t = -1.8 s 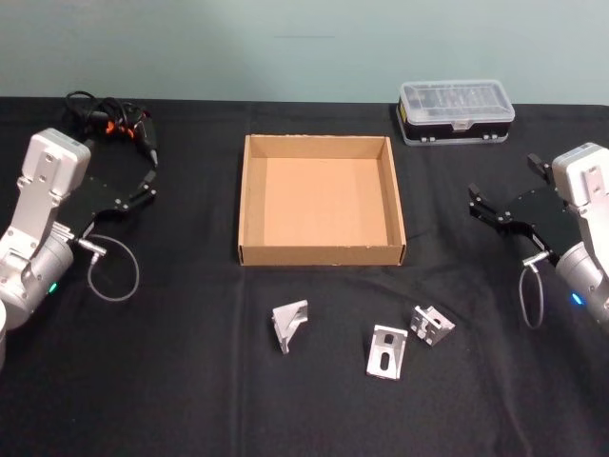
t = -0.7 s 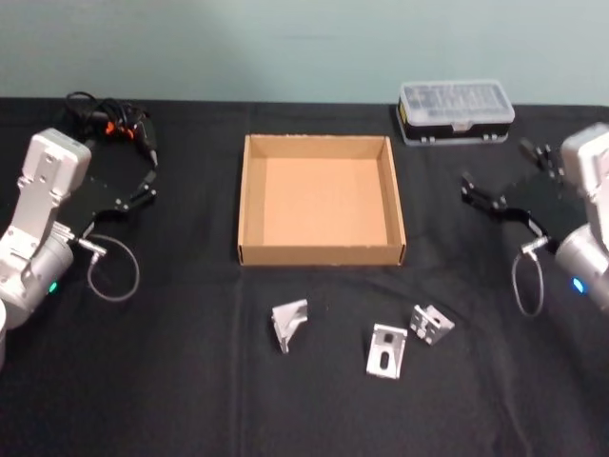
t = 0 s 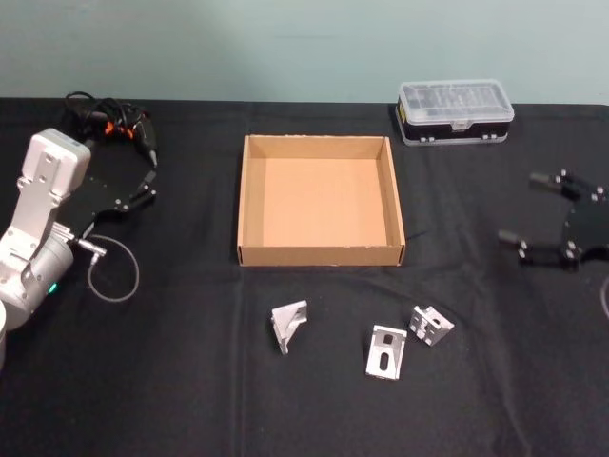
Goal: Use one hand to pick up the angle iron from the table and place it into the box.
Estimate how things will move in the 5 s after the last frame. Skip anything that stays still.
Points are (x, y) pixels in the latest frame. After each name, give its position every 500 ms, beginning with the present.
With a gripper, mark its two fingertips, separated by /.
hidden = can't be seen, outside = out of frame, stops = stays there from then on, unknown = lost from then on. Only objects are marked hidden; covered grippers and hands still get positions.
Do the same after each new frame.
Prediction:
silver angle bracket: (431, 326) (431, 326) (431, 326) (431, 326) (431, 326) (431, 326) (430, 325) (428, 326) (426, 255) (392, 148) (344, 127)
robot's right gripper: (502, 235)/(533, 181) (505, 348)/(504, 277) (453, 350)/(452, 280) (433, 357)/(442, 295) (420, 370)/(432, 309) (420, 365)/(433, 306) (421, 352)/(429, 318) (427, 339)/(429, 330) (428, 286)/(431, 278) (397, 132)/(402, 124) (338, 133)/(343, 127)

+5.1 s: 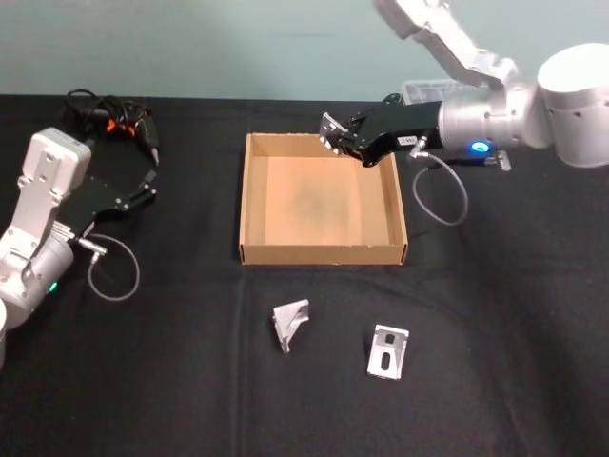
silver angle bracket: (335, 133) (335, 180) (336, 198) (337, 209) stops
robot's right gripper: (332, 140)/(337, 133) (330, 184)/(334, 179) (331, 202)/(335, 197) (324, 208)/(337, 190) (319, 217)/(343, 180) (321, 198)/(347, 155) (362, 259)/(373, 203) (407, 351)/(401, 286) (387, 372)/(384, 309) (379, 365)/(379, 305) (378, 359)/(378, 311)

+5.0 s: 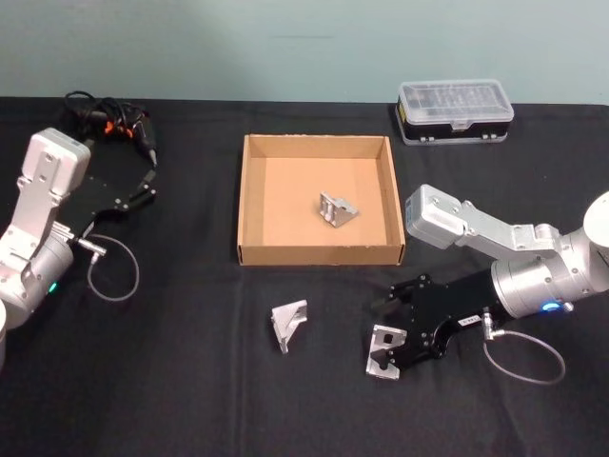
silver angle bracket: (386, 352) (384, 351) (383, 343) (359, 262) (348, 202) (344, 168) (351, 173) (357, 177) stops
robot's right gripper: (378, 359)/(378, 311) (379, 345)/(379, 324) (379, 333)/(379, 326) (356, 256)/(357, 249) (353, 161)/(356, 156) (345, 159)/(349, 155) (345, 160)/(350, 156) (337, 166)/(353, 151) (330, 173)/(360, 144) (326, 173)/(359, 137) (319, 230)/(342, 187)

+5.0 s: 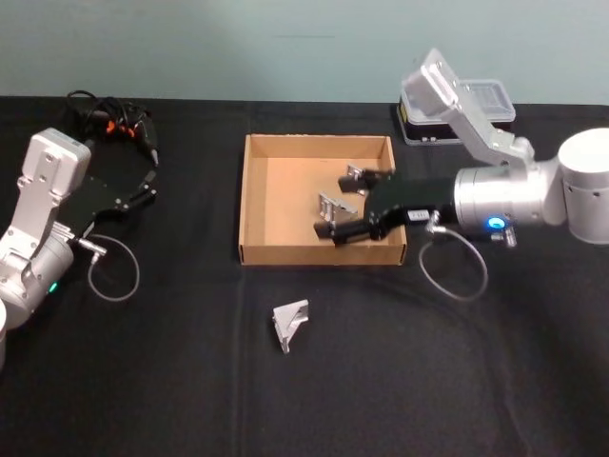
silver angle bracket: (288, 323) (288, 323) (288, 323) (288, 323) (288, 323) (288, 322) (287, 319) (283, 316) (281, 308) (276, 239) (280, 170)
robot's right gripper: (319, 230)/(342, 187) (323, 305)/(332, 255) (320, 336)/(323, 282) (312, 334)/(315, 280) (300, 332)/(304, 278) (297, 332)/(300, 281) (298, 319)/(299, 292) (302, 307)/(302, 302) (302, 306)/(302, 302) (288, 244)/(289, 239) (301, 168)/(303, 164)

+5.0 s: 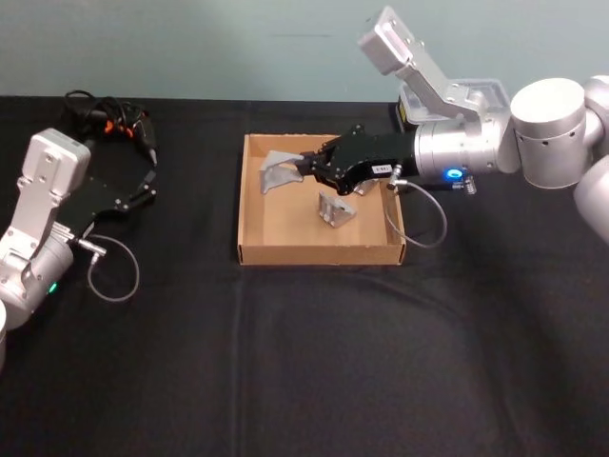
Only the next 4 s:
silver angle bracket: (280, 170) (301, 169) (319, 171) (309, 192) stops
robot's right gripper: (301, 168)/(303, 164) (324, 166)/(326, 163) (338, 170)/(340, 166) (334, 171)/(340, 163) (326, 180)/(344, 155) (311, 172)/(340, 131) (323, 188)/(353, 137) (327, 227)/(357, 171) (328, 227)/(358, 172)

